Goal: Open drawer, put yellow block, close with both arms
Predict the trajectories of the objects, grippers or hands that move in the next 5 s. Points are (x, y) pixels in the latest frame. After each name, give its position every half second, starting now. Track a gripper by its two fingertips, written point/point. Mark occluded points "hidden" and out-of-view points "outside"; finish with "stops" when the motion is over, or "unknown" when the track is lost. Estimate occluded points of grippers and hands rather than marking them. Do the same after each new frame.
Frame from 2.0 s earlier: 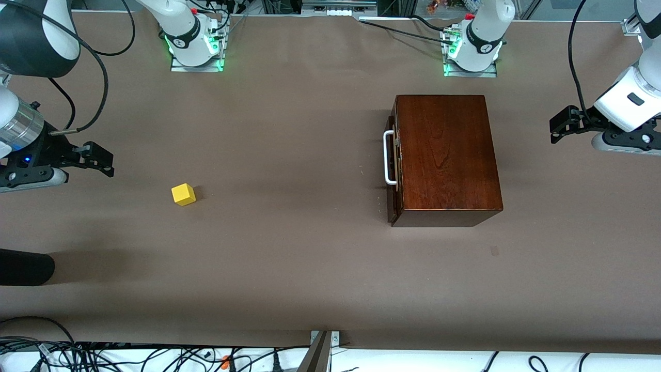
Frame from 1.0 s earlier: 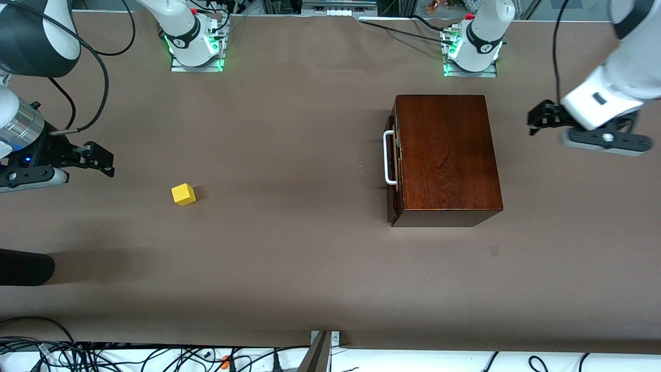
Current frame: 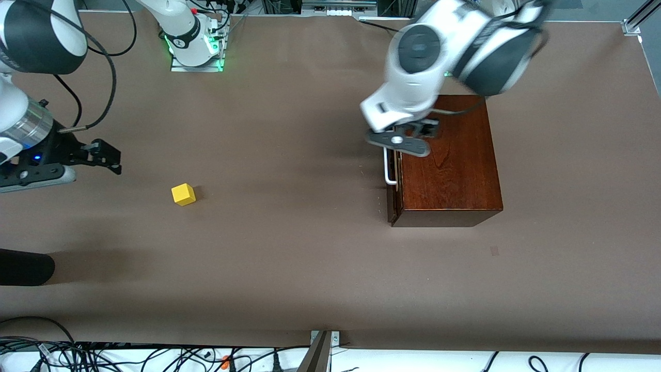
yellow block: (184, 194) (184, 194) (184, 194) (184, 194) (184, 194) (184, 196) (180, 202) (165, 211) (166, 213) (182, 208) (249, 187)
wooden drawer with white handle: (437, 158) (437, 158) (437, 158) (437, 158) (437, 158) (431, 158) (418, 158) (411, 158) stops
robot's left gripper: (386, 127)/(420, 136) (354, 141)/(384, 145) (355, 149)/(384, 152) (360, 157)/(387, 160) (360, 164)/(388, 165) (353, 167)/(381, 166) (337, 167)/(365, 165) (332, 165)/(361, 164) (320, 134)/(348, 134) (357, 131)/(393, 134) (448, 149)/(490, 150)
robot's right gripper: (77, 177)/(118, 172) (104, 179)/(141, 172) (129, 189)/(161, 180) (155, 200)/(184, 192) (165, 201)/(191, 192) (174, 197)/(192, 191) (171, 204)/(186, 199) (154, 213)/(172, 208) (157, 213)/(174, 208) (164, 212)/(181, 207) (244, 194)/(259, 182)

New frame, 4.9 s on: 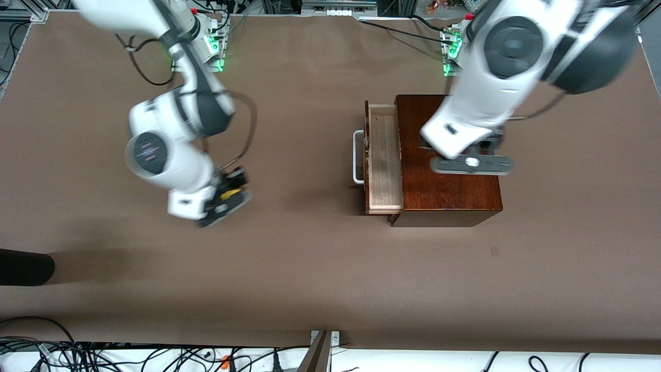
yellow block: (231, 192) (323, 163) (368, 129) (384, 121) (383, 128) (381, 135) (381, 141) stops
robot's left gripper: (431, 149)/(473, 150) (496, 150)/(539, 153) (528, 150)/(569, 153) (525, 146)/(567, 150) (525, 146)/(567, 150) (525, 146)/(567, 150) (524, 146)/(567, 150) (524, 146)/(567, 150) (524, 146)/(566, 150) (521, 144)/(563, 148) (465, 134)/(502, 146)
robot's right gripper: (225, 199)/(240, 189) (312, 168)/(324, 153) (367, 134)/(373, 117) (382, 126)/(384, 110) (378, 133)/(380, 117) (378, 144)/(381, 128) (379, 147)/(381, 131) (377, 152)/(380, 131) (374, 154)/(381, 126) (297, 179)/(317, 148) (190, 194)/(226, 167)

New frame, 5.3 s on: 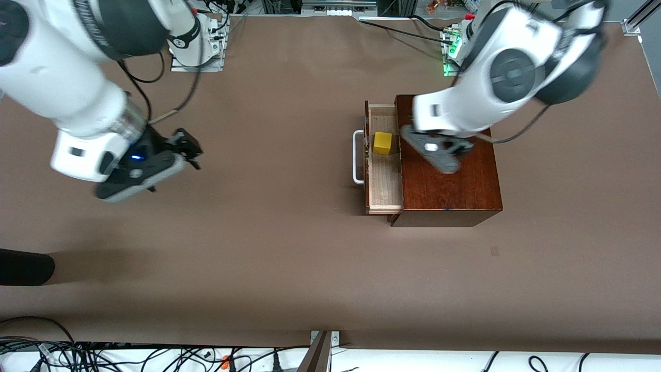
wooden drawer with white handle: (407, 158) (407, 158) (407, 158) (410, 158) (421, 158) (437, 158) stops
robot's left gripper: (415, 126)/(442, 150) (356, 134)/(362, 166) (335, 139)/(327, 168) (338, 146)/(328, 173) (358, 155)/(350, 182) (380, 158)/(373, 186) (381, 158)/(376, 187) (397, 137)/(409, 170) (473, 154)/(506, 179) (524, 155)/(566, 156) unknown
robot's right gripper: (153, 186)/(194, 167) (94, 148)/(132, 137) (84, 141)/(125, 136) (85, 140)/(127, 136) (85, 141)/(127, 136) (81, 146)/(124, 142) (83, 151)/(125, 147) stops

